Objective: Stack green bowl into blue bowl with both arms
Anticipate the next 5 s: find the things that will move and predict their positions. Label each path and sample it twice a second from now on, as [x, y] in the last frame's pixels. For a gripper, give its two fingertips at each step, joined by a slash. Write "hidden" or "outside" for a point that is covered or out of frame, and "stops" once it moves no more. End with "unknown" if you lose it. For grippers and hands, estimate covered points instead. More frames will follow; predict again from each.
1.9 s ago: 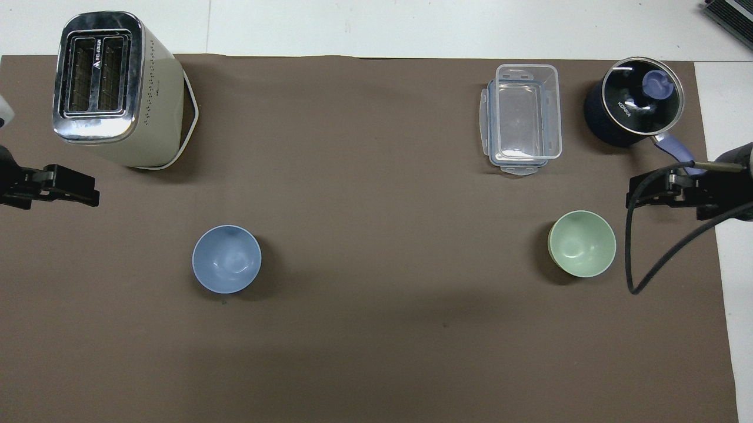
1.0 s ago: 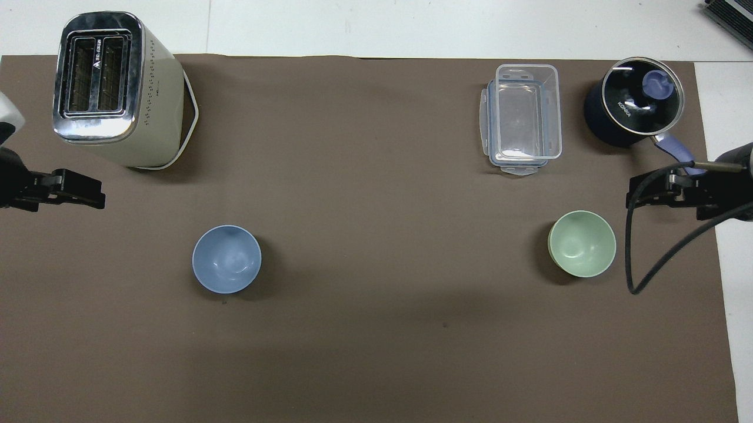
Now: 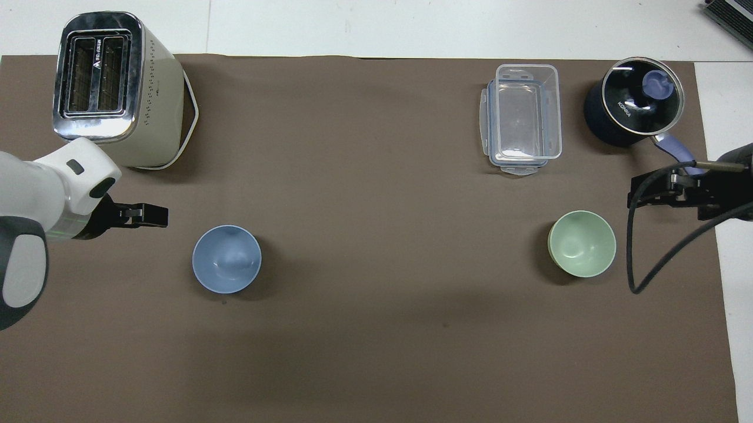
blue bowl: [226, 258] [226, 258] [226, 258] [226, 258] [235, 258] [238, 246] [285, 263] [341, 282] [382, 295] [391, 299] [393, 301]
robot's left gripper: [161, 219]/[109, 221] [183, 229]/[135, 231] [217, 247]/[173, 246] [226, 262]/[192, 260] [213, 254]/[208, 254] [206, 241]/[203, 241] [255, 259]/[252, 259] [315, 279]/[312, 279] [356, 290]/[353, 290] [372, 291]/[365, 291] [373, 273]/[333, 274]
robot's right gripper: [701, 211]/[636, 200] [701, 211]/[636, 200] [703, 211]/[638, 200] [704, 211]/[639, 200] [704, 211]/[639, 200] [709, 211]/[644, 199] [714, 211]/[649, 199] [714, 211]/[649, 199] [714, 211]/[649, 199] [717, 205]/[652, 193] [702, 206]/[644, 200]

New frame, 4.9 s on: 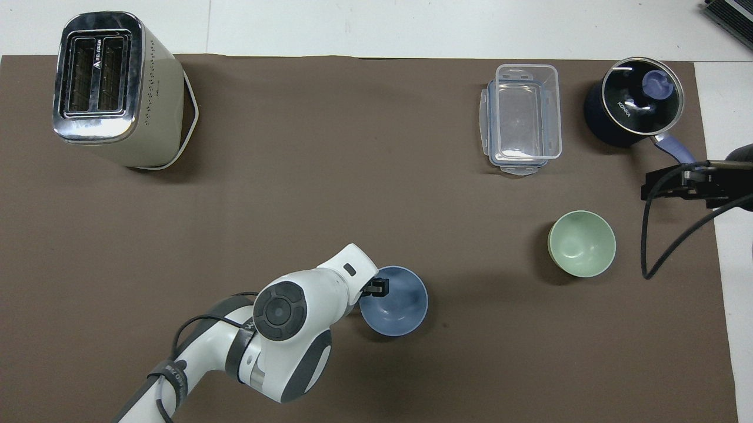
green bowl: [582, 243] [582, 243] [582, 243] [582, 243] [582, 243] [581, 243] [566, 242] [505, 245] [419, 270] [397, 289] [392, 296]
robot's left gripper: [378, 280]/[347, 279] [340, 239]/[298, 246] [254, 207]/[208, 213] [156, 199]/[106, 200] [95, 203]/[35, 203] [79, 209]/[16, 209] stops
robot's right gripper: [710, 200]/[649, 192] [688, 219]/[637, 218] [645, 232]/[602, 234] [630, 238]/[591, 240] [630, 239]/[591, 242] [618, 240]/[601, 241] [604, 237]/[603, 238] [538, 237]/[537, 237] [449, 261]/[447, 261] [438, 283]/[436, 283] [430, 291]/[428, 291]

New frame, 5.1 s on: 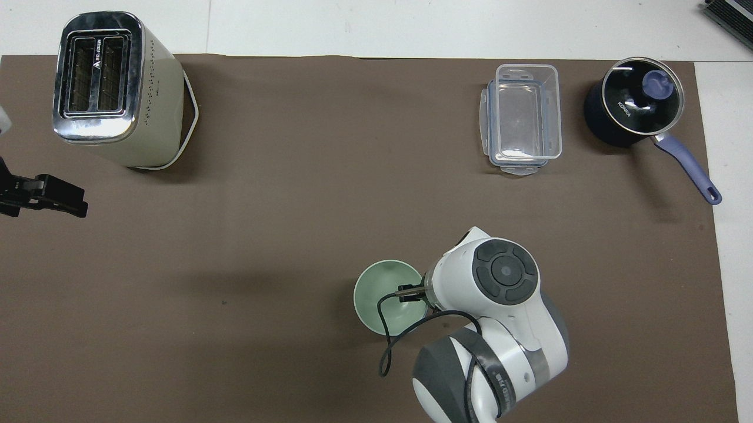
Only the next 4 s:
robot's right gripper: [431, 291]/[429, 292] [432, 294]/[431, 294] [438, 295]/[426, 296] [450, 276]/[418, 277] [546, 225]/[499, 221] [644, 200]/[586, 193] [704, 196]/[636, 188] [682, 204]/[617, 196] [683, 210]/[618, 201]

